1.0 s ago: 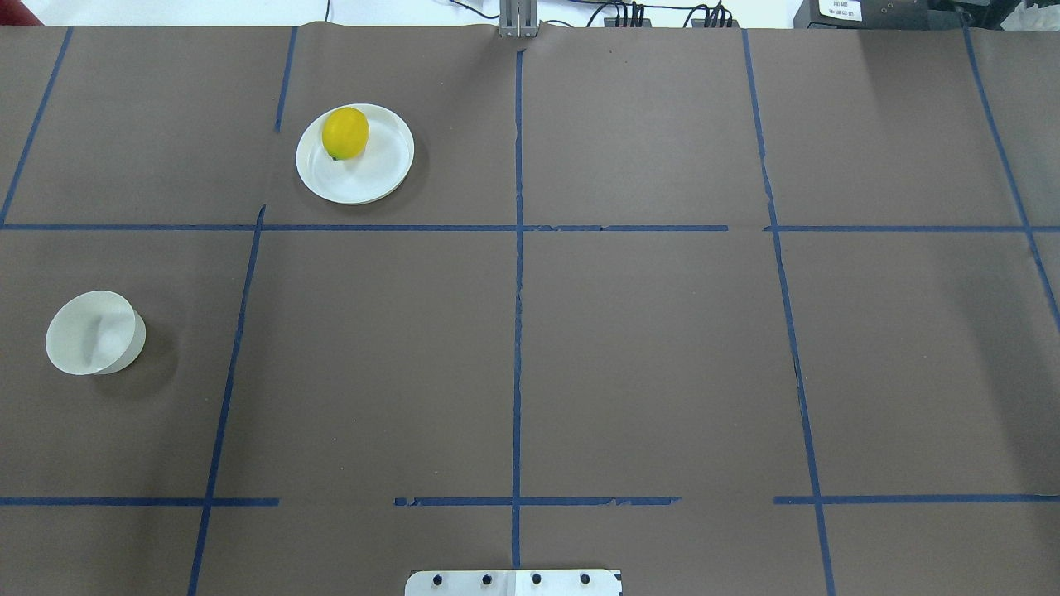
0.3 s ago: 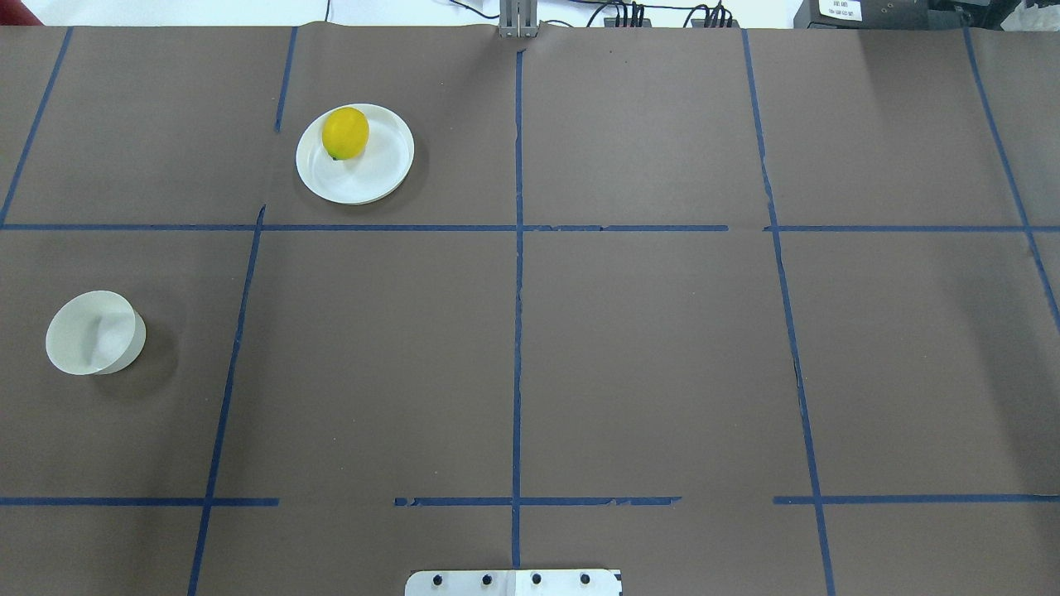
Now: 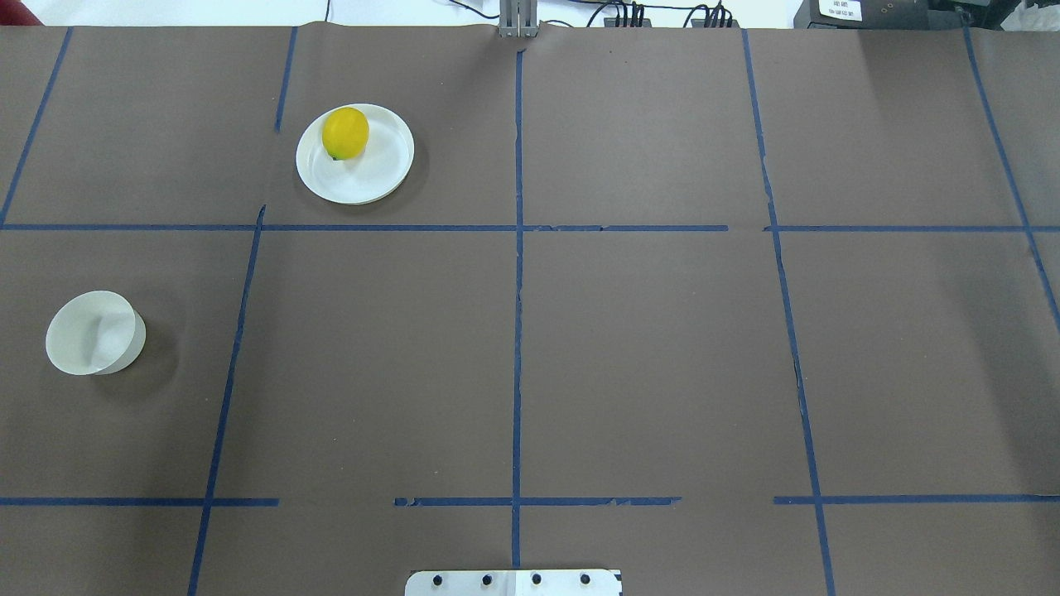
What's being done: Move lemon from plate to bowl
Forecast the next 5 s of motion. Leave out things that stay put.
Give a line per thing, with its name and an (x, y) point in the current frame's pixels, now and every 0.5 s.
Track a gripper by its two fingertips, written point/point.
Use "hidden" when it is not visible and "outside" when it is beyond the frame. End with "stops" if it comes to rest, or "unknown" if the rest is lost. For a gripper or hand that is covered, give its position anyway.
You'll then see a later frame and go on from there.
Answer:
yellow lemon: (344, 134) (344, 134) (344, 134) (344, 134) (344, 134) (344, 134) (344, 134) (325, 123) (280, 100) (173, 131) (50, 234)
robot's left gripper: outside outside (61, 62)/(117, 85) (228, 78)/(282, 95) (295, 111)/(347, 125) (313, 130)/(365, 141) (321, 131)/(367, 141) (318, 121)/(355, 128) (270, 95)/(313, 97) (150, 130)/(200, 132) (19, 236)/(73, 241)

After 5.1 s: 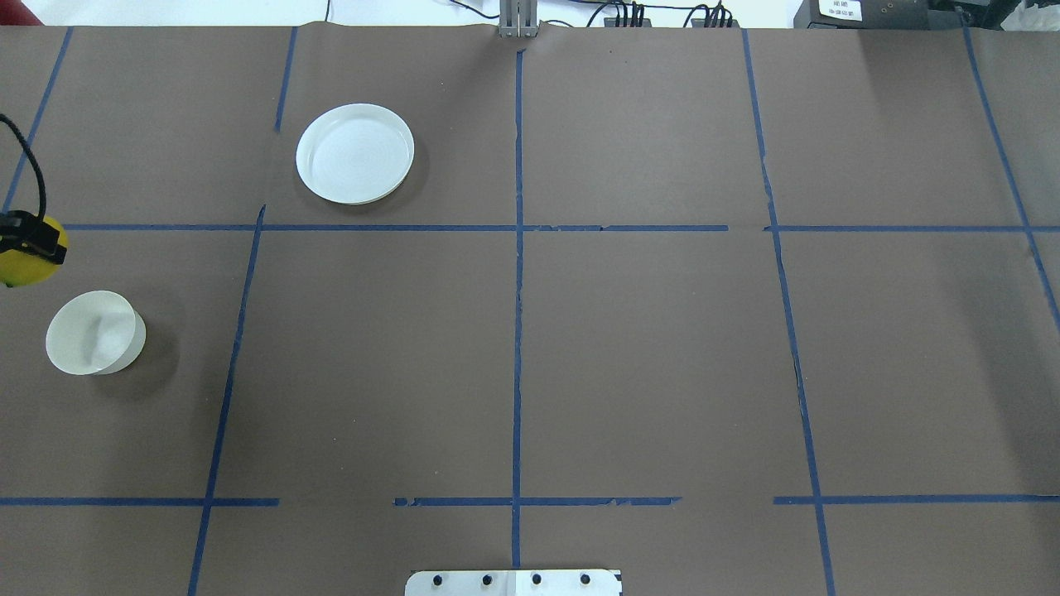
yellow lemon: (28, 253) (52, 288) (75, 323) (81, 333) (97, 337) stops
robot's left gripper: (6, 250)/(60, 254) (10, 298)/(59, 297) (56, 328)/(101, 325) (62, 335)/(107, 331) (59, 333)/(112, 329) (51, 322)/(113, 319) outside/(20, 271) outside outside stops

